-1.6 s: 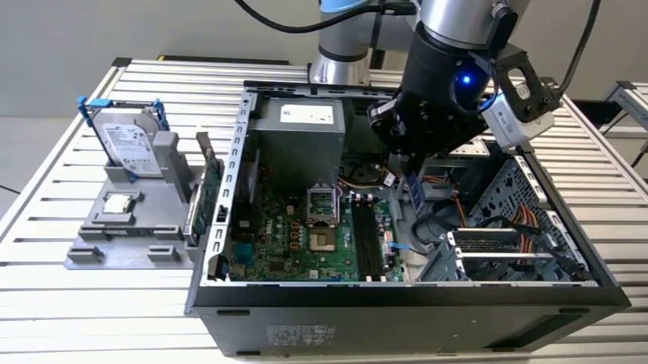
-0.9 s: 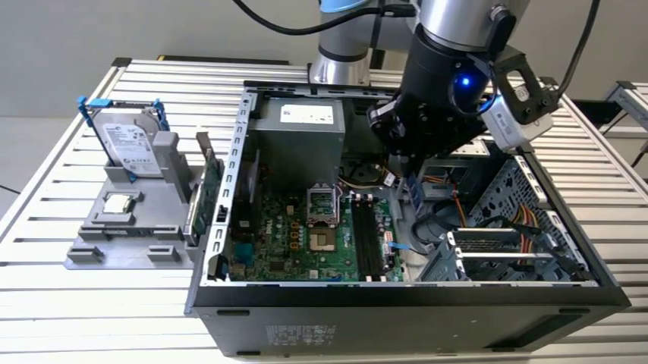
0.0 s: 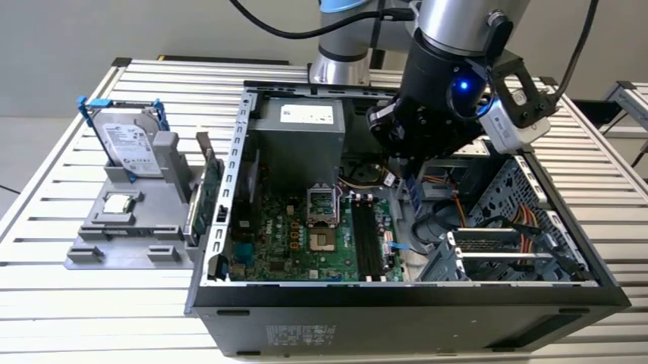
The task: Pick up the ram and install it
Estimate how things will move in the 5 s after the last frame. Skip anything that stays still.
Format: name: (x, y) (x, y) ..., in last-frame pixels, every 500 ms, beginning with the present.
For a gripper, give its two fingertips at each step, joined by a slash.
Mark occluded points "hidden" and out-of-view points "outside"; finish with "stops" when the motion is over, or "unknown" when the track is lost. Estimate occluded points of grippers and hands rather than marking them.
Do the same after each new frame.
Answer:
RAM stick: (411, 187) (411, 188) (411, 188) (410, 189) (409, 191) (408, 192) (406, 194) (405, 197) (403, 198) stops
gripper: (408, 174)/(408, 174) (408, 175)/(408, 175) (408, 175)/(408, 175) (407, 176)/(407, 176) (406, 178)/(406, 178) (406, 181)/(406, 181) (405, 182)/(405, 182) (404, 185)/(404, 185) stops

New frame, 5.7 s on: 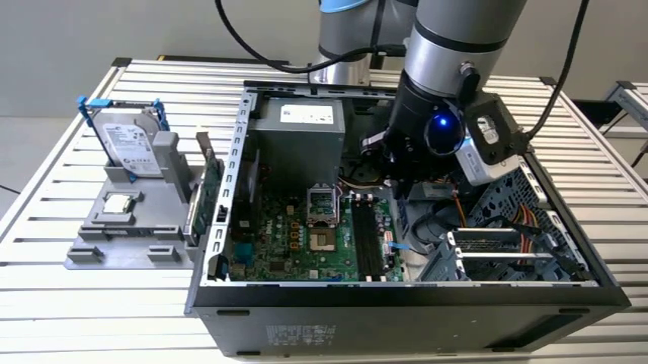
RAM stick: (401, 204) (400, 206) (399, 208) (398, 210) (397, 213) (396, 215) (395, 216) (395, 218) stops
gripper: (400, 194)/(400, 194) (399, 197)/(399, 197) (398, 200)/(398, 200) (397, 203)/(397, 203) (396, 206)/(396, 206) (395, 208)/(395, 208) (394, 210)/(394, 210) stops

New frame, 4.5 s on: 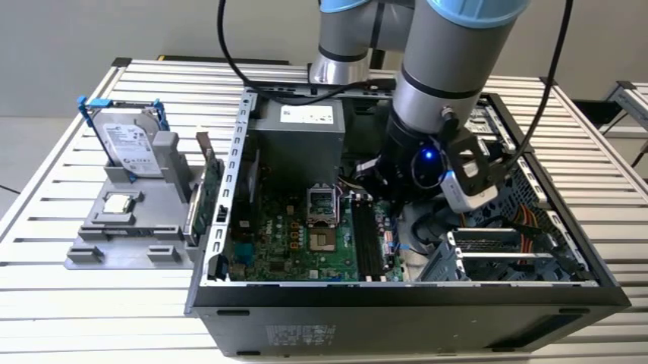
RAM stick: (394, 219) (392, 221) (391, 223) (390, 224) (389, 226) (388, 227) (387, 229) stops
gripper: (392, 212)/(392, 212) (392, 214)/(392, 214) (391, 217)/(391, 217) (390, 219)/(390, 219) (388, 220)/(388, 220) (387, 221)/(387, 221) (387, 222)/(387, 222) stops

